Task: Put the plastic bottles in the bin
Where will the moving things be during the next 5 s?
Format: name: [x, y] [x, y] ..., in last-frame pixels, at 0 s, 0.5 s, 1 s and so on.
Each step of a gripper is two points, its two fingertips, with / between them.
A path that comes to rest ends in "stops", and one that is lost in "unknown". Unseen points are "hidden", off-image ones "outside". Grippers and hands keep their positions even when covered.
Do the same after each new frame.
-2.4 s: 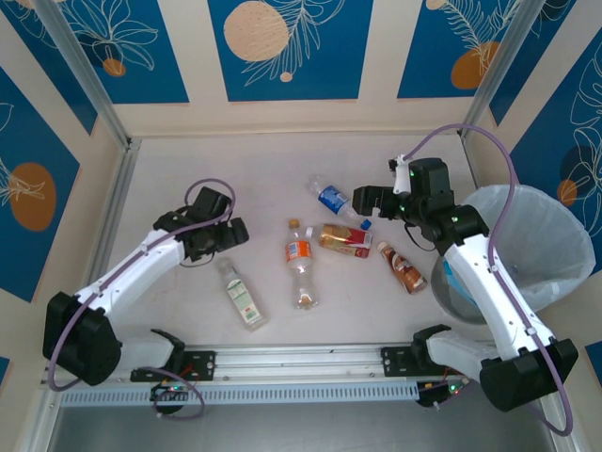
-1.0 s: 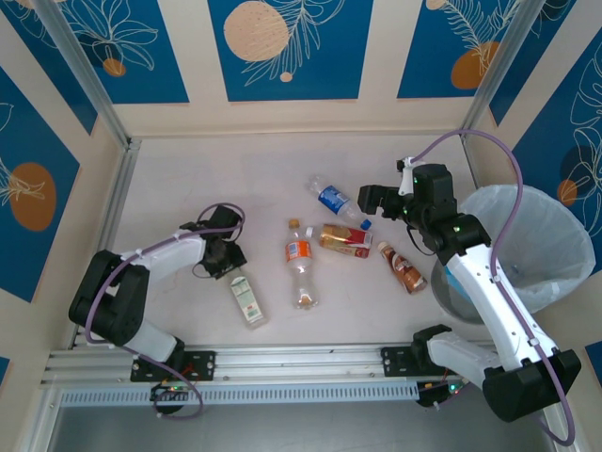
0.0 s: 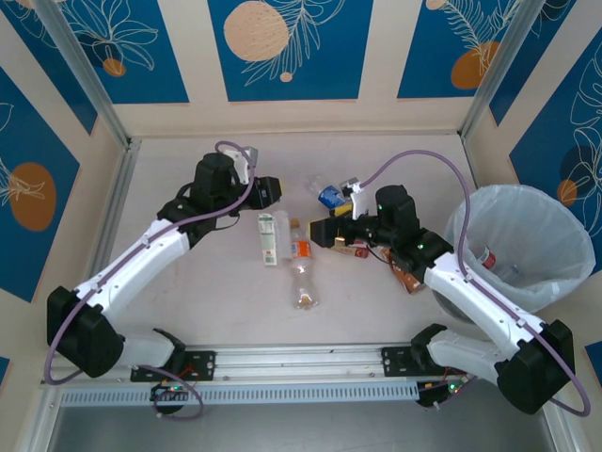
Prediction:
clear bottle with green-white label: [274, 230] [287, 218] [295, 218] [304, 217] [331, 207] [398, 179] [486, 178] [527, 202] hidden hidden hidden
bottle with red and gold label: [341, 239] [341, 239] [341, 239] [341, 239] [341, 239] [341, 239] [341, 239] [341, 239] [341, 239] [346, 239] [354, 242]
robot's left gripper: [271, 188]/[281, 187] [284, 175]/[294, 175] [291, 175]/[301, 174] [295, 170]/[315, 167] [270, 171]/[296, 167] [250, 199]/[281, 193] [268, 239]/[301, 242] [277, 264]/[309, 270] [277, 273]/[308, 279] [284, 277]/[304, 282] [290, 273]/[308, 279]
robot's right gripper: [308, 224]/[331, 213] [280, 232]/[302, 222] [283, 223]/[297, 217] [295, 224]/[306, 218] [318, 217]/[330, 213] [387, 187]/[404, 184] [470, 183]/[490, 189] [506, 204]/[538, 222] [493, 194]/[537, 219] [437, 185]/[480, 197] [414, 188]/[454, 195]

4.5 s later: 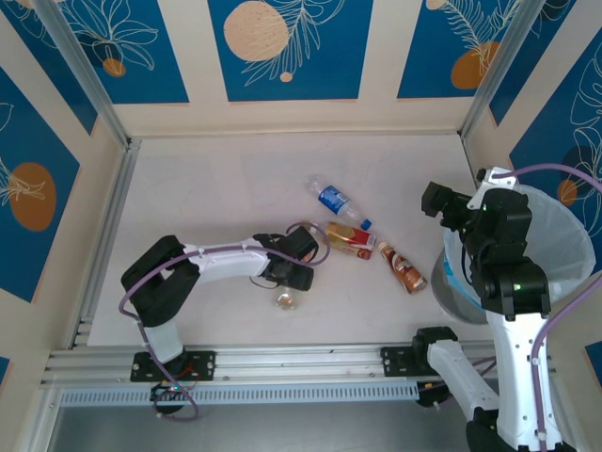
clear bottle with orange label: [298, 266] [300, 263] [300, 250] [315, 237] [329, 223] [339, 223] [340, 223] [342, 224] [359, 214] [390, 202] [449, 198]
robot's left gripper: [283, 277]/[304, 282] [290, 273]/[308, 279] [290, 261]/[307, 269] [302, 236]/[318, 246] [324, 228]/[337, 241] [332, 231]/[343, 246] [333, 232]/[343, 247] [335, 231]/[345, 246] [323, 223]/[341, 249] [280, 205]/[311, 219] [262, 212]/[296, 216]
robot's right gripper: [438, 185]/[480, 197] [415, 188]/[454, 195] [394, 192]/[429, 196] [379, 195]/[409, 198] [356, 194]/[380, 195] [332, 186]/[352, 188] [337, 185]/[346, 185] [341, 184]/[351, 184] [364, 178]/[375, 179] [398, 168]/[411, 169] [462, 162]/[481, 165]

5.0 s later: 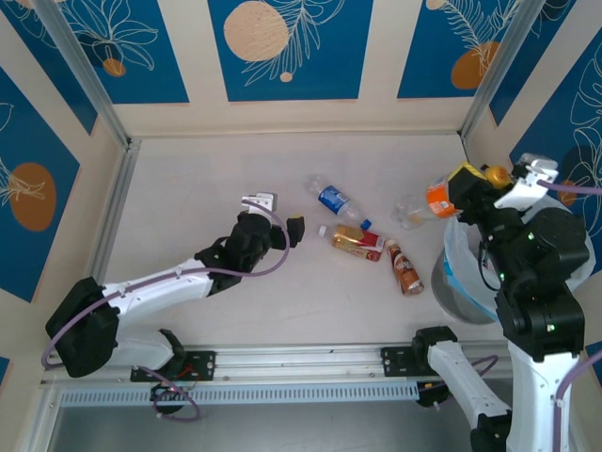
clear bottle with orange label: [449, 198] [510, 210] [519, 217] [515, 224] stops
robot's left gripper: [262, 212]/[296, 216] [264, 214]/[297, 217] [268, 213]/[300, 216] [266, 212]/[298, 215] [266, 212]/[298, 214] [267, 214]/[299, 215] [261, 215]/[292, 212] [254, 223]/[284, 218] [239, 224]/[268, 216] [235, 227]/[265, 218] [235, 228]/[264, 218]
robot's right gripper: [464, 162]/[483, 165] [536, 176]/[562, 185] [531, 179]/[556, 188] [529, 197]/[551, 206] [518, 194]/[564, 218] [464, 178]/[509, 194] [370, 194]/[406, 193] [346, 221]/[375, 209] [340, 239]/[365, 222] [335, 255]/[355, 236] [337, 258]/[351, 244]

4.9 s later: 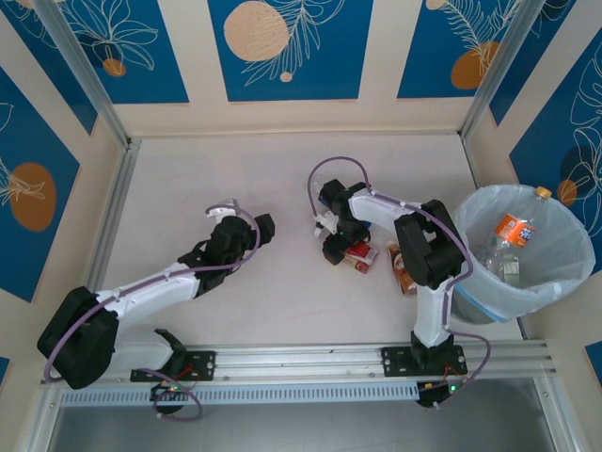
bottle with red and gold label: [348, 249] [350, 235] [407, 243] [464, 250] [500, 257] [505, 265] [510, 273] stops
brown coffee bottle: [404, 268] [404, 268] [404, 268] [404, 268] [404, 270] [403, 274] [401, 278] [391, 280] [403, 269] [452, 241] [500, 212]
robot's left gripper: [235, 228]/[264, 218] [233, 227]/[262, 217] [237, 230]/[266, 220] [240, 231]/[268, 222] [239, 231]/[268, 222] [237, 232]/[266, 223] [237, 232]/[266, 223] [237, 232]/[265, 223] [237, 232]/[265, 223] [252, 221]/[280, 219] [266, 216]/[292, 219]
robot's right gripper: [336, 259]/[352, 244] [338, 239]/[352, 227] [410, 176]/[435, 171] [484, 188]/[516, 201] [416, 178]/[456, 179] [371, 245]/[404, 243] [380, 267]/[413, 265] [377, 268]/[396, 268] [368, 256]/[379, 256] [432, 181]/[446, 184] [543, 173]/[560, 181]

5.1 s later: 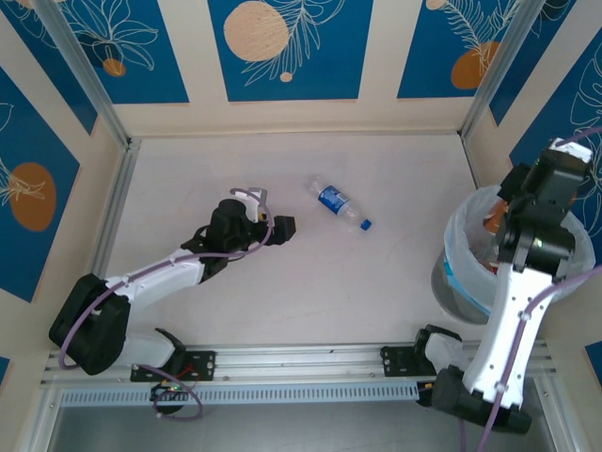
brown coffee bottle: [510, 206] [498, 220] stops
clear bottle with blue label: [337, 202] [337, 202] [337, 202] [339, 203] [340, 198] [387, 177] [468, 179] [514, 223] [503, 241] [496, 245] [495, 245]
robot's left gripper: [266, 216]/[293, 220] [264, 215]/[291, 218] [271, 215]/[297, 220] [268, 215]/[294, 219] [265, 216]/[293, 218] [256, 213]/[285, 214] [255, 213]/[284, 213] [257, 216]/[285, 216] [248, 214]/[278, 212] [161, 204]/[196, 194] [160, 211]/[194, 206]
robot's right gripper: [528, 172]/[546, 181] [454, 155]/[499, 166] [335, 194]/[365, 185] [319, 200]/[345, 189] [327, 206]/[339, 200] [358, 166]/[372, 160] [503, 167]/[525, 172] [555, 204]/[581, 232] [497, 160]/[540, 187] [369, 205]/[400, 198] [360, 222]/[387, 215]

